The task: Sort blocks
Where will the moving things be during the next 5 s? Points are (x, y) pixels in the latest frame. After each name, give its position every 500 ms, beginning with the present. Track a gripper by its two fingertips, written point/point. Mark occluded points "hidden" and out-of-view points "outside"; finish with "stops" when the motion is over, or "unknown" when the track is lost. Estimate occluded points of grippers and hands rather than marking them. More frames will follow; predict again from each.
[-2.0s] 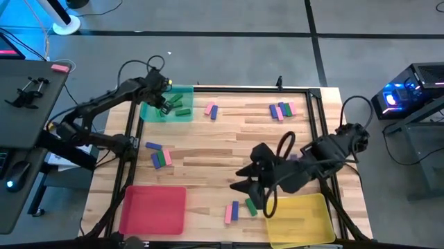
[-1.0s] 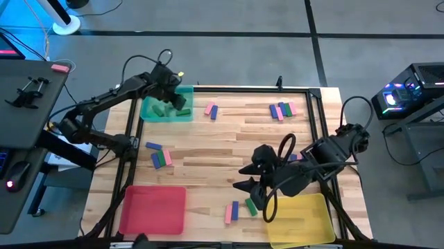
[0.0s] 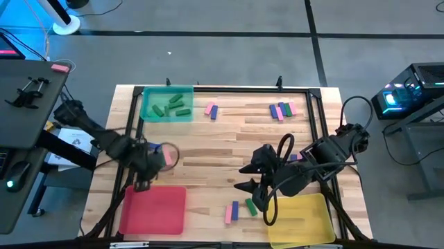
robot's left gripper: (151, 170)/(151, 177) (159, 160)/(155, 170) (162, 153)/(167, 161) (158, 152)/(168, 155) (157, 153)/(167, 152) (158, 157)/(165, 156) (160, 158)/(168, 156) (159, 157)/(166, 156) (160, 157)/(168, 157) (166, 157)/(174, 156) (161, 157)/(169, 156)
robot's right gripper: (235, 184)/(239, 172) (230, 178)/(235, 167) (225, 176)/(231, 165) (229, 181)/(233, 170) (232, 182)/(235, 170) (234, 181)/(238, 169) (235, 181)/(238, 169) (235, 181)/(238, 169) (234, 180)/(238, 168) (234, 178)/(237, 166) (233, 175)/(237, 164)

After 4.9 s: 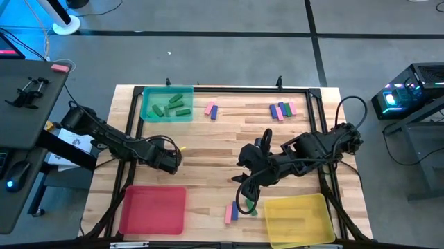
robot's left gripper: (161, 157)/(169, 156) (159, 158)/(167, 157) (164, 158)/(172, 156) (193, 164)/(199, 164) (189, 163)/(195, 163) (182, 157)/(189, 158) (184, 163)/(192, 164) (185, 166)/(191, 168) (188, 164)/(188, 164) (169, 108)/(170, 109) (168, 107)/(171, 109)
robot's right gripper: (233, 177)/(237, 165) (232, 173)/(237, 162) (232, 174)/(237, 162) (232, 174)/(237, 162) (232, 173)/(236, 161) (233, 172)/(238, 161) (234, 172)/(238, 160) (234, 172)/(238, 160) (232, 170)/(237, 159) (224, 161)/(230, 150) (225, 166)/(231, 156)

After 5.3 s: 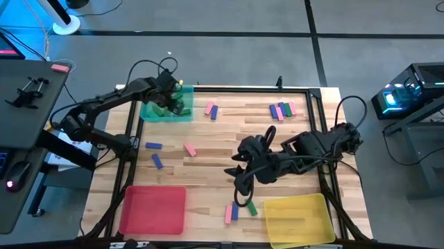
green block: (251, 207) (251, 207) (251, 207) (251, 207) (251, 207) (251, 207) (251, 207) (251, 207) (251, 207) hidden (213, 137)
robot's left gripper: (170, 103)/(175, 107) (187, 140)/(189, 146) (194, 164)/(193, 173) (185, 124)/(184, 134) (175, 128)/(172, 137) (175, 127)/(173, 136) (178, 122)/(177, 131) (182, 122)/(180, 131) (182, 121)/(180, 130) (186, 114)/(185, 123) (206, 131)/(205, 146)
robot's right gripper: (226, 169)/(232, 159) (228, 175)/(233, 163) (241, 189)/(245, 178) (240, 208)/(249, 201) (248, 206)/(256, 199) (244, 202)/(253, 198) (247, 202)/(256, 198) (247, 206)/(255, 202) (248, 202)/(249, 202) (232, 158)/(232, 158) (215, 138)/(216, 138)

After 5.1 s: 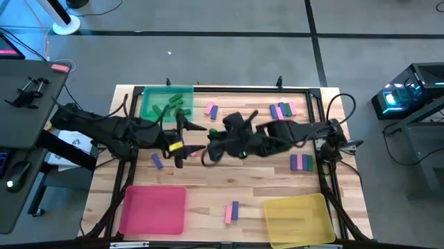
green block: (213, 137) (205, 124) (198, 124) (195, 129) (193, 140) (193, 138) (192, 133) (191, 129) hidden hidden hidden
robot's left gripper: (207, 130)/(206, 145) (200, 118)/(202, 134) (197, 125)/(194, 141) (196, 137)/(185, 146) (207, 141)/(200, 153) (203, 138)/(200, 144) (201, 139)/(200, 140) (183, 109)/(184, 110) (171, 110)/(172, 111) (168, 97)/(171, 99) (181, 108)/(184, 111)
robot's right gripper: (212, 134)/(212, 134) (203, 120)/(204, 120) (197, 116)/(198, 116) (194, 125)/(195, 124) (189, 130)/(190, 130) (191, 133)/(191, 133) (189, 133)/(191, 130) (204, 120)/(211, 110) (215, 129)/(224, 119) (217, 135)/(225, 125) (220, 153)/(227, 142)

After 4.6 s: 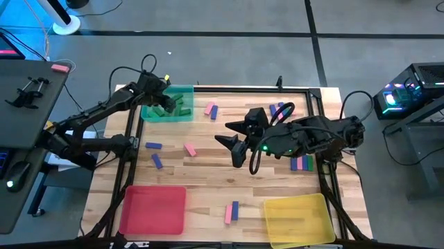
robot's left gripper: (168, 98)/(172, 100) (182, 119)/(184, 123) (177, 154)/(178, 162) (192, 149)/(186, 155) (195, 146)/(189, 152) (195, 148)/(189, 154) (191, 146)/(187, 153) (186, 148)/(183, 155) (190, 147)/(189, 149) (170, 178)/(170, 181) (155, 214)/(153, 217)
robot's right gripper: (217, 135)/(225, 125) (223, 161)/(230, 149) (225, 173)/(233, 162) (224, 169)/(232, 158) (221, 167)/(229, 156) (221, 167)/(229, 155) (222, 167)/(229, 156) (222, 167)/(229, 156) (228, 182)/(233, 168) (232, 177)/(239, 163) (230, 176)/(236, 162)

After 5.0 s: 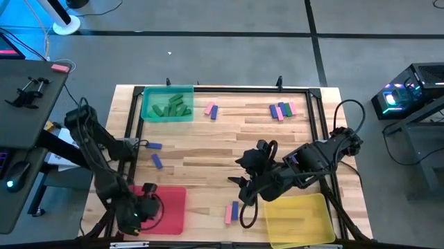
pink block: (228, 214) (228, 214) (228, 214) (228, 214) hidden (228, 211) (228, 211) (210, 207) (181, 200) (158, 196) (155, 201)
robot's left gripper: (155, 214)/(153, 217) (158, 208)/(154, 220) (215, 183)/(207, 195) (233, 219)/(222, 222) (230, 220)/(219, 222) (228, 207)/(219, 214) (224, 203)/(215, 210) (216, 198)/(214, 199) (195, 165)/(194, 167) (152, 200)/(152, 202) (150, 202)/(150, 207)
robot's right gripper: (230, 176)/(236, 162) (230, 179)/(236, 165) (237, 182)/(241, 167) (248, 157)/(255, 142) (247, 153)/(254, 140) (246, 156)/(253, 143) (247, 157)/(254, 143) (248, 159)/(254, 144) (248, 160)/(255, 145) (249, 163)/(255, 148) (249, 163)/(255, 148)

